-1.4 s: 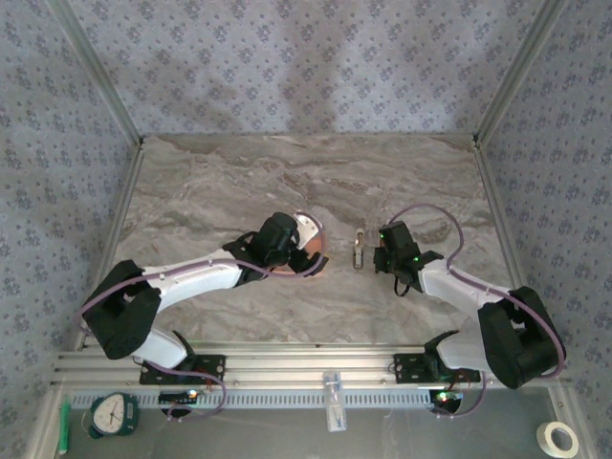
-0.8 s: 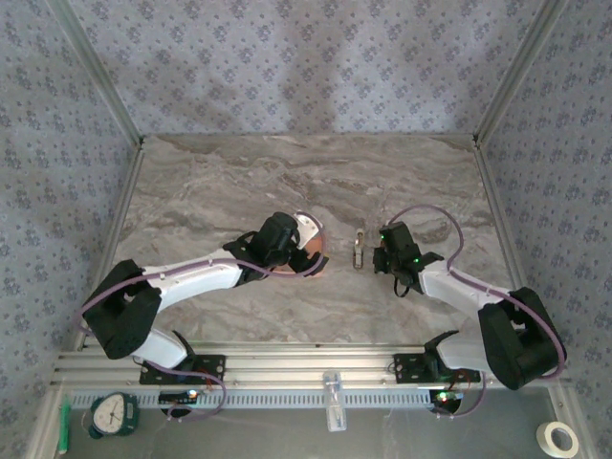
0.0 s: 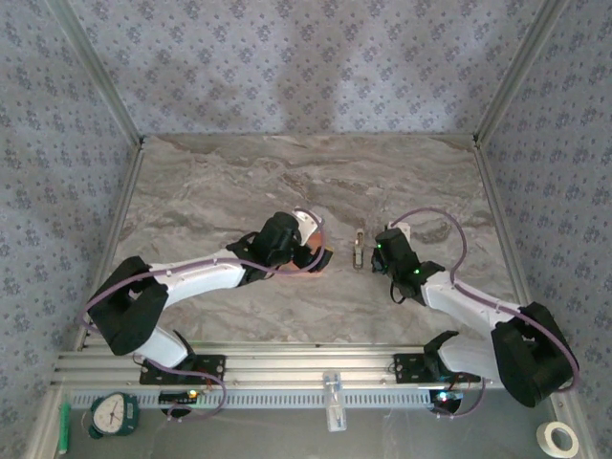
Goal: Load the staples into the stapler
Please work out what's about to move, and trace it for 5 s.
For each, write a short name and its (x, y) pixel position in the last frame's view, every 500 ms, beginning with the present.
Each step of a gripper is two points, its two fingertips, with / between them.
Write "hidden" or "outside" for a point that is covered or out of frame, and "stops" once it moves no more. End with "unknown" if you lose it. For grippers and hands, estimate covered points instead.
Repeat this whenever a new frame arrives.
robot's left gripper: (304, 231)/(328, 249) (296, 235)/(320, 252) (298, 232)/(322, 249) (294, 229)/(319, 246) stops

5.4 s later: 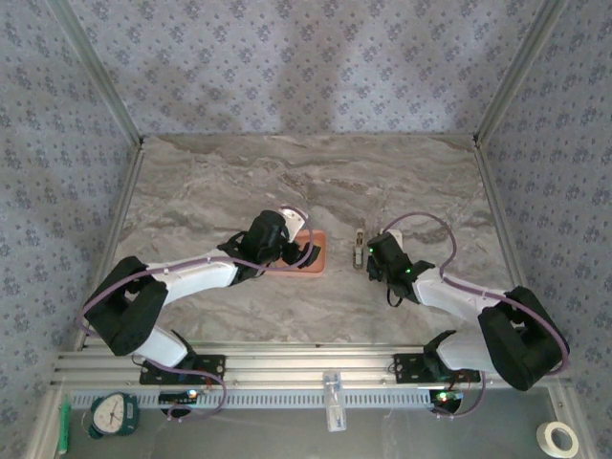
robot's left gripper: (292, 229)/(316, 245) (292, 229)/(316, 245) (299, 225)/(323, 242) (322, 205)/(345, 221) (330, 196)/(353, 211) (348, 193)/(369, 204) (384, 200)/(404, 208) (375, 226)/(395, 233) (365, 219)/(387, 227) (334, 180)/(360, 184) (315, 189)/(343, 195)
robot's right gripper: (376, 262)/(383, 262) (375, 253)/(385, 254) (380, 255)/(389, 258) (389, 257)/(396, 263) (386, 260)/(393, 266) (384, 262)/(390, 267) (394, 261)/(399, 267) (394, 266)/(400, 272) (395, 231)/(404, 239) (378, 220)/(386, 227) (369, 226)/(377, 231)

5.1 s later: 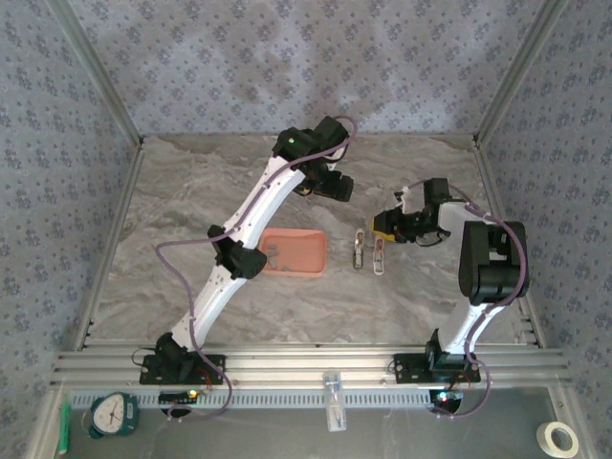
robot's left gripper: (313, 190)/(342, 196) (311, 192)/(339, 199) (312, 186)/(341, 192) (299, 191)/(332, 198) (280, 221)/(311, 225) (328, 213)/(352, 214) (341, 214)/(364, 216) (364, 213)/(386, 217) (375, 215)/(394, 219) (354, 226)/(373, 230) (350, 233)/(369, 237)
robot's right gripper: (369, 228)/(376, 233) (370, 232)/(375, 235) (380, 242)/(387, 248) (384, 263)/(392, 271) (383, 261)/(391, 269) (382, 263)/(389, 271) (380, 265)/(386, 273) stops

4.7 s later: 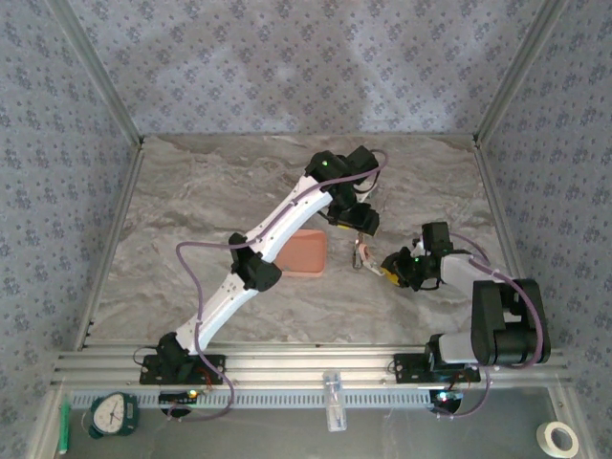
robot's left gripper: (349, 228)/(368, 234) (349, 236)/(368, 240) (356, 243)/(371, 246) (362, 250)/(375, 251) (373, 251)/(385, 252) (372, 253)/(386, 254) (358, 236)/(376, 239) (360, 240)/(378, 242) (360, 241)/(381, 245) (359, 246)/(380, 250) (374, 247)/(390, 250)

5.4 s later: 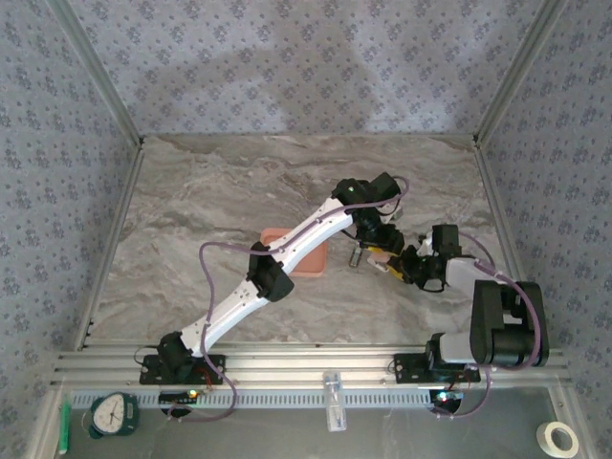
robot's left gripper: (380, 252)/(396, 254) (354, 222)/(372, 228) (316, 190)/(337, 199) (262, 223)/(284, 231) (278, 233)/(298, 238) (307, 236)/(321, 237) (318, 241)/(327, 242) (320, 244)/(328, 244) stops
robot's right gripper: (387, 264)/(391, 269) (393, 259)/(401, 268) (387, 255)/(397, 265) (387, 262)/(394, 268) (386, 263)/(393, 269) (383, 236)/(396, 244) (358, 224)/(369, 229) (352, 231)/(360, 235) (348, 247)/(356, 248) (355, 245)/(366, 246) (356, 254)/(364, 256)

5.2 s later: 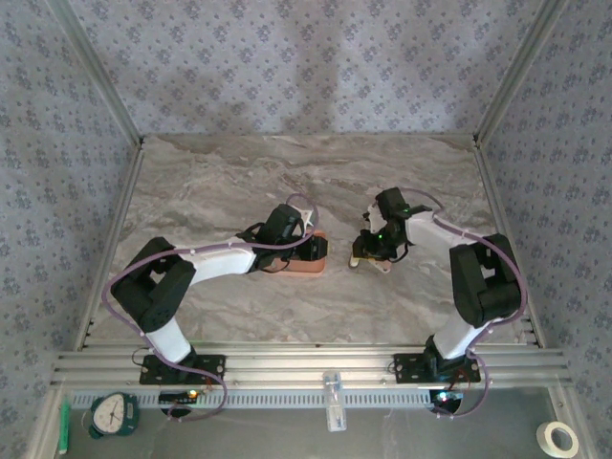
pink mini stapler: (380, 262) (380, 262) (380, 262) (378, 263) (370, 264) (361, 262) stops
robot's left gripper: (319, 248)/(327, 248) (315, 249)/(326, 250) (297, 234)/(315, 234) (287, 235)/(305, 235) (282, 236)/(300, 235) (273, 230)/(291, 229) (269, 233)/(289, 231) (228, 217)/(255, 213) (170, 235)/(205, 226) (161, 245)/(195, 237) (165, 224)/(198, 218)
robot's right gripper: (355, 256)/(362, 257) (355, 257)/(363, 258) (375, 238)/(393, 243) (370, 254)/(387, 259) (357, 257)/(372, 262) (357, 241)/(374, 248) (369, 245)/(386, 251) (388, 225)/(417, 236) (418, 219)/(451, 228) (419, 222)/(452, 229) (413, 219)/(445, 223)

